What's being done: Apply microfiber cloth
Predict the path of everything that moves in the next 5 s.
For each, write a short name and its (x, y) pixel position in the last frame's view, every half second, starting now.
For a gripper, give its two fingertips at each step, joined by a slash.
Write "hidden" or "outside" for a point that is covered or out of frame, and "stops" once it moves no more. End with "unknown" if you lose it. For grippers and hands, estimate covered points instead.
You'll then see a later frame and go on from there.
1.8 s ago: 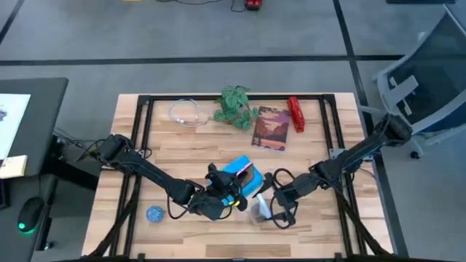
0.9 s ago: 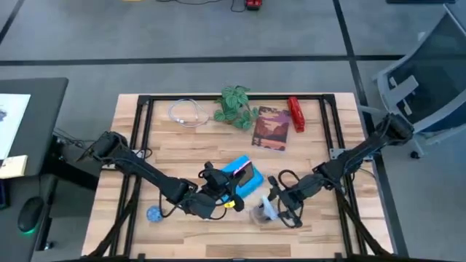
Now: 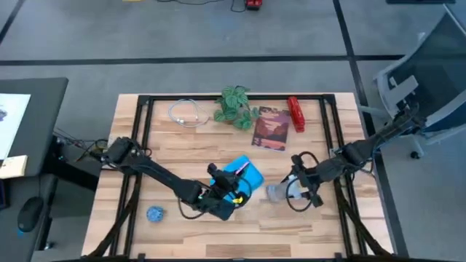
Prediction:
clear spray bottle: (285, 190) (291, 184) (288, 178) (286, 173) (285, 168) (285, 164) (285, 163) (285, 162) (288, 157) (291, 152) (291, 152)
left gripper: (237, 175)/(241, 178) (237, 175)/(241, 178) (236, 175)/(241, 178) (236, 175)/(240, 178) (234, 174)/(239, 178) (232, 173)/(237, 177) (229, 172)/(235, 176) (227, 172)/(232, 176) (226, 172)/(232, 175) (227, 172)/(232, 175) (231, 172)/(236, 176)
right gripper: (282, 181)/(293, 196) (288, 175)/(296, 190) (287, 167)/(294, 184) (285, 159)/(291, 178) (289, 152)/(294, 173) (296, 146)/(300, 169) (291, 153)/(299, 168) (277, 169)/(293, 171) (282, 167)/(298, 165) (291, 172)/(304, 172) (280, 204)/(282, 221)

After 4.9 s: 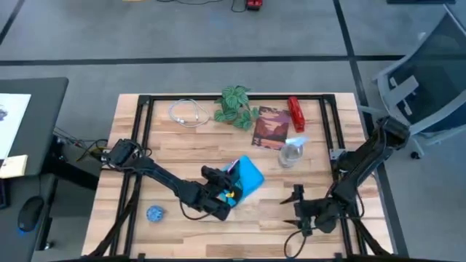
pink-edged smartphone: (229, 175) (231, 178) (233, 181) (234, 185) (235, 190) (238, 195) (242, 199) (242, 198) (238, 191) (238, 182) (241, 179)
left gripper: (231, 172)/(236, 175) (232, 175)/(237, 178) (234, 178)/(239, 181) (235, 182)/(240, 185) (235, 186)/(240, 190) (236, 192)/(241, 196) (238, 197)/(242, 202) (236, 197)/(242, 202) (225, 195)/(240, 205) (224, 198)/(234, 209) (233, 194)/(240, 205)
right gripper: (280, 204)/(282, 221) (280, 204)/(282, 222) (280, 205)/(282, 222) (273, 200)/(275, 217) (262, 190)/(264, 207) (251, 188)/(254, 204) (243, 194)/(247, 208) (243, 198)/(246, 202) (243, 190)/(246, 194) (243, 182)/(245, 186) (245, 182)/(247, 186)

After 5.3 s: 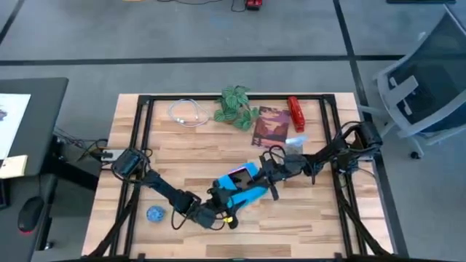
pink-edged smartphone: (242, 179) (243, 180) (243, 181) (244, 183) (242, 184) (240, 184) (237, 183) (232, 183) (224, 182) (228, 183) (241, 186)
blue microfiber cloth: (239, 187) (239, 187) (239, 187) (240, 186) (241, 189) (241, 193) (241, 196) (245, 202) (247, 205) (254, 205) (267, 204)
left gripper: (240, 188)/(246, 200) (239, 192)/(243, 198) (240, 191)/(243, 197) (242, 188)/(246, 193) (241, 190)/(244, 194) (237, 190)/(241, 194) (234, 191)/(237, 194) (229, 190)/(232, 193) (221, 191)/(225, 194) (226, 193)/(229, 197) (240, 196)/(242, 200)
right gripper: (246, 182)/(248, 186) (247, 184)/(249, 188) (247, 185)/(249, 189) (248, 186)/(250, 191) (248, 188)/(251, 194) (250, 190)/(253, 199) (251, 192)/(255, 204) (253, 198)/(259, 213) (242, 205)/(247, 217) (246, 203)/(249, 211) (267, 196)/(267, 199)

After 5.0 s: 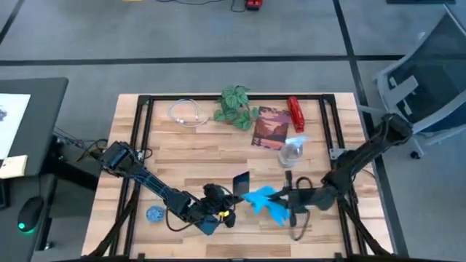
pink-edged smartphone: (241, 186) (244, 189) (246, 192) (250, 192) (252, 191) (252, 191) (252, 190) (251, 190) (248, 191) (247, 191) (245, 192)
blue microfiber cloth: (267, 204) (263, 194) (258, 185) (257, 187) (255, 191) (257, 194) (262, 199) (267, 204) (267, 213) (260, 211) (253, 210)
left gripper: (240, 196)/(242, 200) (243, 198)/(246, 202) (247, 200)/(249, 204) (248, 200)/(250, 204) (248, 199)/(250, 204) (248, 199)/(250, 203) (246, 197)/(249, 202) (245, 196)/(248, 200) (240, 195)/(243, 199) (237, 196)/(241, 201) (234, 196)/(238, 202)
right gripper: (267, 196)/(267, 199) (260, 191)/(260, 195) (253, 187)/(253, 190) (251, 191)/(251, 195) (251, 196)/(251, 199) (254, 198)/(254, 202) (260, 203)/(260, 206) (266, 207)/(266, 210) (268, 207)/(270, 215) (266, 198)/(269, 211) (264, 188)/(267, 207)

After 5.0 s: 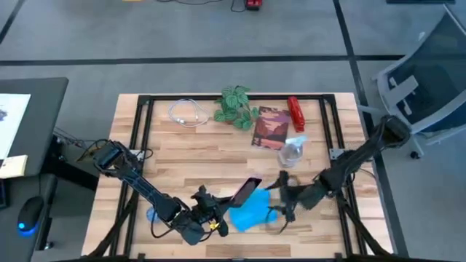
pink-edged smartphone: (245, 192) (253, 201) (255, 203) (254, 205) (253, 206) (269, 206) (272, 210) (271, 210) (267, 208) (262, 206) (260, 206)
left gripper: (234, 196)/(238, 202) (241, 205)/(244, 210) (242, 206)/(245, 210) (245, 201)/(247, 207) (247, 196)/(249, 205) (244, 203)/(247, 213) (252, 204)/(257, 216) (254, 202)/(260, 214) (257, 202)/(262, 213) (260, 202)/(264, 212) (261, 202)/(265, 209)
right gripper: (264, 188)/(267, 207) (259, 186)/(264, 205) (259, 198)/(260, 203) (253, 202)/(254, 207) (246, 207)/(248, 211) (263, 206)/(265, 210) (270, 208)/(272, 213) (269, 208)/(271, 212) (263, 206)/(266, 211) (258, 205)/(260, 210) (261, 200)/(268, 210)

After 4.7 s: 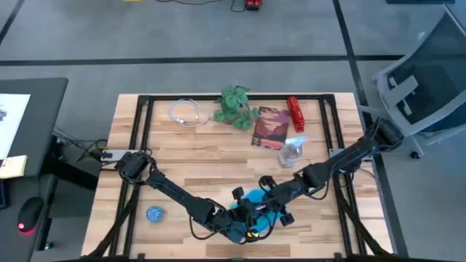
pink-edged smartphone: (261, 205) (259, 206) (254, 206) (247, 205) (246, 203) (245, 200) (246, 199) (246, 199) (246, 200) stops
left gripper: (261, 202)/(265, 211) (261, 202)/(265, 208) (255, 202)/(259, 206) (246, 202)/(250, 206) (246, 199)/(249, 203) (247, 196)/(250, 200) (247, 195)/(251, 199) (247, 195)/(251, 199) (247, 195)/(250, 200) (246, 196)/(249, 200) (242, 196)/(246, 201)
right gripper: (256, 205)/(258, 210) (265, 198)/(274, 210) (270, 199)/(280, 213) (273, 207)/(278, 219) (268, 208)/(270, 216) (260, 207)/(261, 211) (261, 203)/(262, 210) (264, 198)/(265, 209) (264, 202)/(264, 210) (259, 208)/(260, 212) (261, 204)/(261, 208)

